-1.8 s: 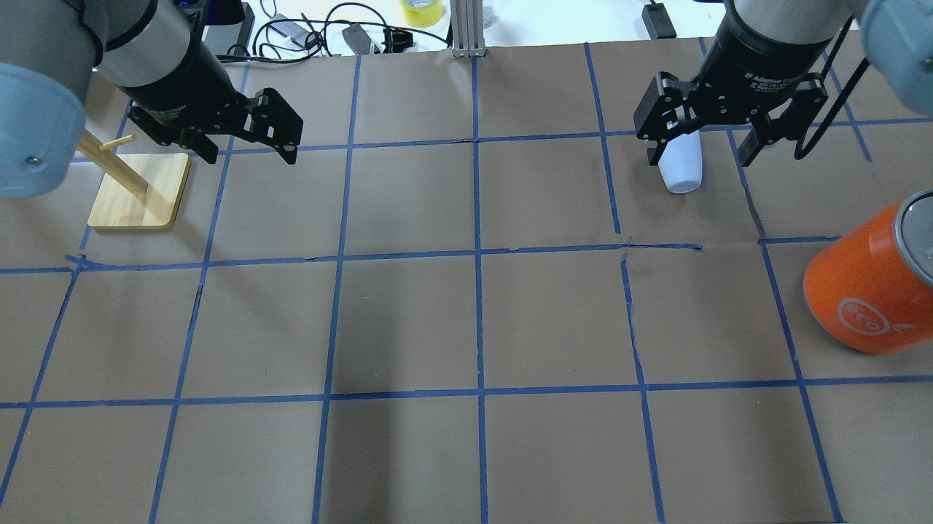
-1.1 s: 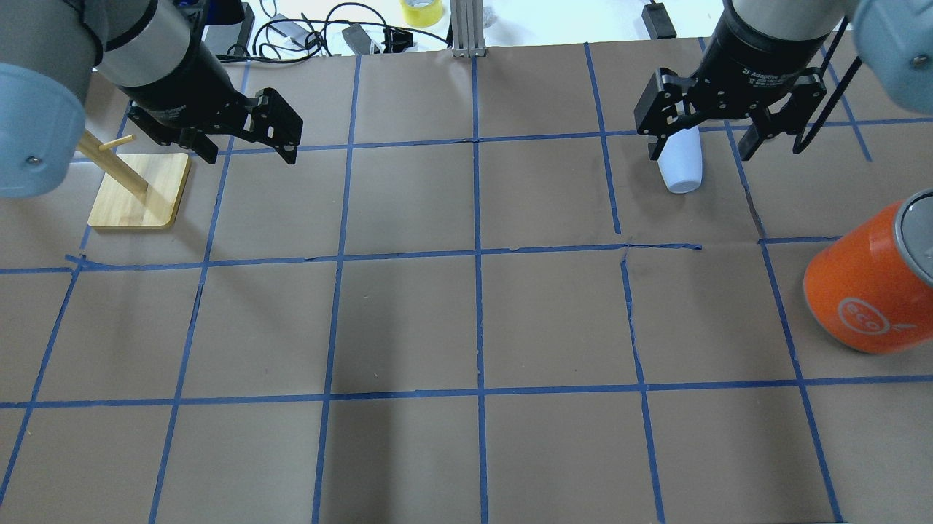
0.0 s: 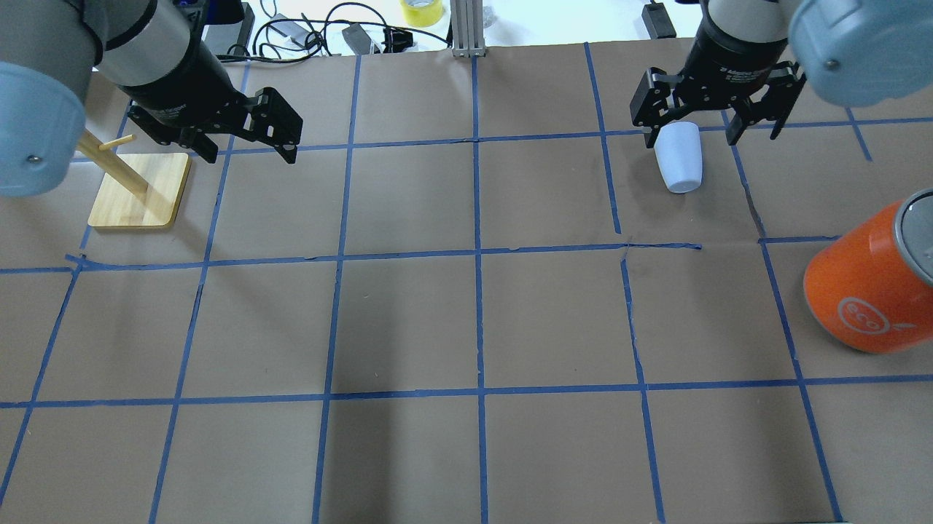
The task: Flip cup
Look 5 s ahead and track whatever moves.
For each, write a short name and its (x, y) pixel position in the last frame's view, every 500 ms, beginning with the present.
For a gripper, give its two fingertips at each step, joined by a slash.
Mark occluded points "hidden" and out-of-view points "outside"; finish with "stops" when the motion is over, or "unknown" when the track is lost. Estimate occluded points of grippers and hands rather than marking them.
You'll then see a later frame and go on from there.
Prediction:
pale blue cup: (679, 157) (679, 157) (679, 157) (679, 157) (671, 154) (629, 144) hidden (432, 195) (422, 205) (417, 209) (414, 208)
robot's right gripper: (646, 137)/(716, 135) (671, 133)/(730, 132) (665, 137)/(717, 137) (654, 150)/(704, 150) (650, 156)/(695, 156) (607, 136)/(648, 132) (510, 149)/(543, 124) (439, 194)/(451, 155) (414, 221)/(412, 180) (409, 229)/(407, 189) (410, 231)/(407, 183)

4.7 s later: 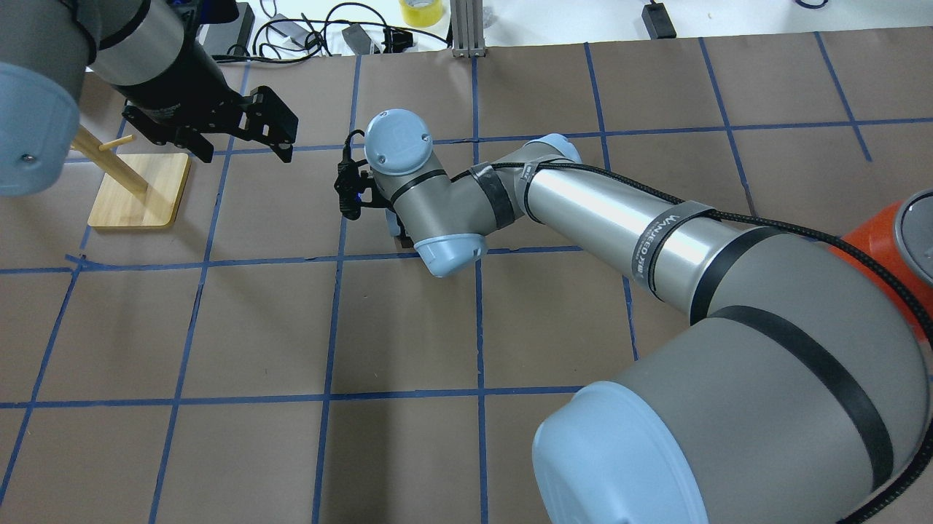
pale blue cup: (415, 210) (414, 207) (414, 207) (414, 207) (414, 207) (415, 207) (417, 208) (395, 184) (370, 157) (301, 154) (258, 161)
robot's left gripper: (214, 156)/(286, 155) (212, 156)/(284, 155) (208, 157)/(275, 152) (275, 192)/(327, 179) (327, 222)/(369, 207) (372, 219)/(404, 198) (401, 214)/(420, 197) (422, 194)/(423, 191) (394, 149)/(396, 147) (309, 148)/(312, 147) (262, 163)/(265, 163)
robot's right gripper: (410, 231)/(407, 189) (410, 218)/(412, 169) (481, 158)/(510, 113) (621, 124)/(672, 90) (699, 113)/(778, 95) (672, 125)/(747, 115) (670, 140)/(746, 134) (659, 156)/(738, 152) (649, 165)/(727, 157) stops

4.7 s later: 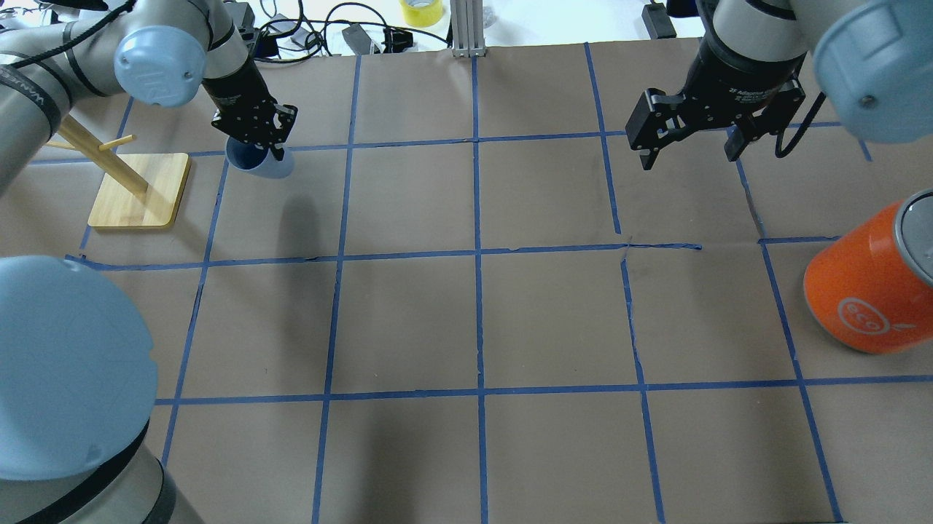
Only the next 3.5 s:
robot's left gripper: (276, 156)/(279, 156) (262, 167)/(265, 167) (269, 173)/(272, 173) (256, 171)/(286, 171) (240, 137)/(294, 140) (234, 120)/(298, 124) (235, 144)/(304, 147) (241, 157)/(311, 157)

